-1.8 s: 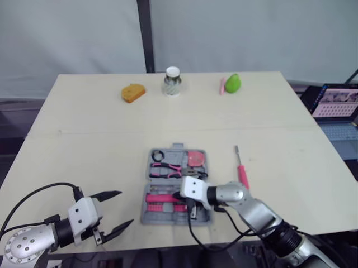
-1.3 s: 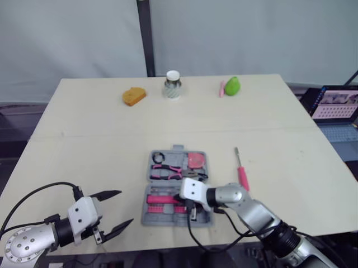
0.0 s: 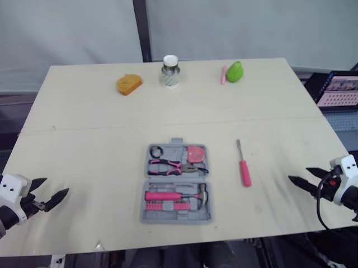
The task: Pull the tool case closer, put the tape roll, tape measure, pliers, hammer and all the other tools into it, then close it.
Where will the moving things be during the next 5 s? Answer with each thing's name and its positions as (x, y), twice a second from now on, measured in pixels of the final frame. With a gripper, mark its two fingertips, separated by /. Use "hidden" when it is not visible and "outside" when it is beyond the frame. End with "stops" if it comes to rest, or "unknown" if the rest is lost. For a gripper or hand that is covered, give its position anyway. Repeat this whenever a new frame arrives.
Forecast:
pink-handled screwdriver: (244, 166) (246, 167) (246, 167) (245, 165) (226, 172) (197, 192) (189, 201) (195, 198) (211, 191) (235, 183) (258, 176)
left gripper: (48, 178)/(69, 188) (126, 160)/(139, 181) (184, 155)/(189, 185) (186, 154)/(191, 185) (152, 176)/(158, 208) (121, 203)/(127, 238) (118, 204)/(126, 239) (121, 196)/(129, 228) (134, 184)/(142, 215) (154, 169)/(161, 199) (174, 154)/(181, 184)
right gripper: (305, 169)/(288, 176) (270, 170)/(251, 175) (252, 171)/(238, 170) (251, 172)/(242, 173) (232, 173)/(228, 179) (204, 187)/(203, 198) (197, 195)/(196, 207) (202, 192)/(200, 204) (218, 189)/(214, 198) (242, 185)/(236, 191) (266, 181)/(258, 184)

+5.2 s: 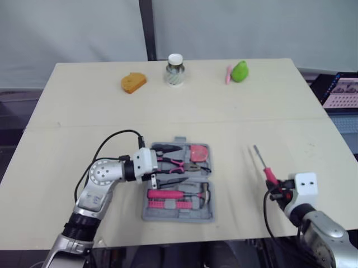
pink-handled screwdriver: (268, 173) (268, 179) (267, 182) (267, 182) (267, 182) (267, 182) (262, 180) (261, 179) (261, 179) (264, 177) (263, 176)
left gripper: (182, 149)/(189, 178) (184, 147)/(191, 176) (185, 149)/(191, 178) (185, 148)/(192, 177) (179, 153)/(186, 183) (169, 161)/(176, 193) (171, 160)/(179, 189) (171, 159)/(180, 187) stops
right gripper: (276, 180)/(266, 181) (275, 187)/(267, 189) (277, 190)/(258, 188) (279, 187)/(258, 184) (276, 178)/(266, 186) (268, 164)/(277, 190) (264, 165)/(264, 174) (261, 169)/(258, 174) (258, 173)/(254, 179) (261, 164)/(259, 177) (263, 171)/(259, 177)

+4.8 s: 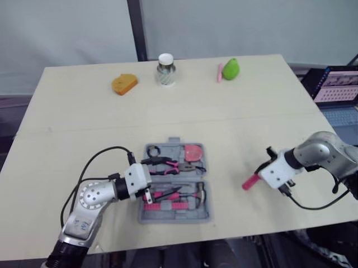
pink-handled screwdriver: (261, 174) (266, 178) (270, 183) (271, 185) (272, 186) (272, 186) (272, 186) (272, 186) (270, 184) (260, 173) (250, 161)
left gripper: (172, 159)/(182, 187) (173, 159)/(183, 188) (174, 161)/(183, 190) (174, 161)/(183, 191) (174, 161)/(183, 190) (164, 159)/(175, 186) (126, 154)/(141, 174) (135, 159)/(148, 182) (144, 164)/(154, 189) (152, 167)/(160, 195) (160, 171)/(166, 200)
right gripper: (260, 167)/(256, 174) (268, 175)/(264, 180) (269, 178)/(266, 182) (268, 178)/(265, 182) (266, 178)/(262, 181) (273, 175)/(266, 179) (307, 169)/(289, 175) (299, 174)/(279, 178) (290, 176)/(270, 179) (272, 167)/(258, 171) (254, 158)/(246, 163)

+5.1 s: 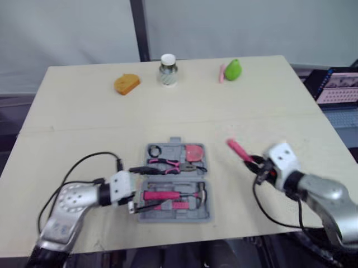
pink-handled screwdriver: (248, 159) (204, 186) (177, 207) (175, 212) (174, 214) (173, 214) (173, 214) (173, 214) (173, 214) (173, 214) (173, 217)
left gripper: (162, 171)/(167, 201) (130, 197)/(139, 228) (112, 213)/(124, 245) (112, 212)/(124, 244) (112, 211)/(125, 242) (113, 210)/(125, 241) (117, 202)/(130, 232) (117, 202)/(129, 231) (118, 199)/(130, 229) (122, 190)/(134, 218) (127, 181)/(138, 204)
right gripper: (250, 156)/(244, 161) (206, 183)/(203, 190) (179, 204)/(178, 212) (176, 208)/(175, 216) (175, 210)/(174, 217) (169, 204)/(167, 225) (169, 207)/(170, 209) (168, 212)/(168, 214) (167, 210)/(168, 213) (178, 197)/(178, 199) (193, 180)/(193, 182)

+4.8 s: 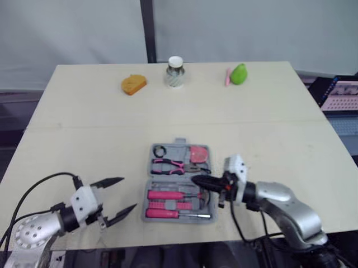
pink-handled screwdriver: (173, 214) (173, 221) (173, 228) (173, 236) (173, 236) (172, 236) (171, 236) stops
grey tool case: (180, 184) (178, 189) (177, 194) (176, 199) (176, 199) (175, 199) (174, 199) (172, 199) (171, 201) (172, 208) (172, 215)
left gripper: (124, 178)/(137, 204) (130, 185)/(139, 203) (136, 192)/(140, 203) (142, 199)/(142, 202) (136, 195)/(136, 197) (139, 206)/(139, 207) (143, 220)/(143, 222) (146, 231)/(146, 234) (146, 226)/(146, 228) (136, 224)/(136, 226) (121, 228)/(120, 230)
right gripper: (191, 178)/(192, 180) (195, 183)/(196, 184) (200, 187)/(200, 189) (204, 192)/(204, 193) (216, 187)/(216, 189) (209, 180)/(210, 182) (197, 172)/(199, 174) (189, 165)/(191, 168) (194, 163)/(193, 168) (197, 169)/(195, 178) (195, 179)/(196, 189)

